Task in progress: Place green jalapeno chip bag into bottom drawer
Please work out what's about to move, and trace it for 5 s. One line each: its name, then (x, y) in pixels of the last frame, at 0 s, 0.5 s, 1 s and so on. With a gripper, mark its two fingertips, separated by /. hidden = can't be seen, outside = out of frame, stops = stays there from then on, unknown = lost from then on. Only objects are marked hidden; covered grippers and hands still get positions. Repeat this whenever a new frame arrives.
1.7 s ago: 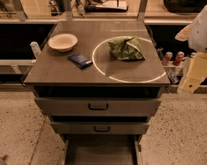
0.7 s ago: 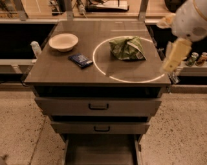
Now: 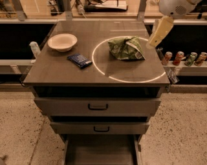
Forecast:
green jalapeno chip bag: (126, 49) (126, 49) (127, 49) (124, 49) (123, 50) (122, 50) (122, 50) (122, 51) (123, 45) (124, 36) (124, 38)
robot gripper: (148, 47)/(147, 2) (145, 50)/(149, 9) (138, 57)/(144, 23) (128, 62)/(132, 36) (125, 62)/(127, 44) (124, 61)/(125, 50) (123, 60)/(124, 53) (124, 61)/(125, 54) (123, 57)/(124, 50) (121, 51)/(122, 43) (119, 53)/(121, 45)

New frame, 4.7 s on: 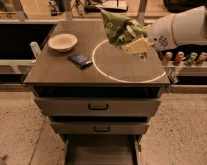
green jalapeno chip bag: (125, 33) (123, 40) (122, 46) (125, 61) (135, 93) (135, 101) (135, 120) (135, 133) (131, 140) (132, 142) (133, 145)
robot gripper: (120, 49)/(122, 41) (118, 56)/(120, 48) (116, 63)/(118, 55) (117, 77)/(120, 69) (125, 106)/(128, 99) (126, 113)/(129, 106) (127, 131)/(130, 124) (128, 142)/(131, 136) (125, 148)/(127, 143) (125, 150)/(128, 145) (126, 152)/(129, 147)

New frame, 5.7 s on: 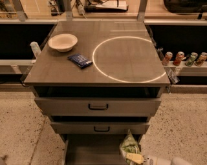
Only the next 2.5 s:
green jalapeno chip bag: (130, 150) (125, 153) (120, 153) (116, 153) (116, 153) (114, 157)
robot gripper: (125, 155)/(127, 151) (120, 157)/(122, 153) (115, 158)/(117, 154) (112, 158)/(113, 155) stops

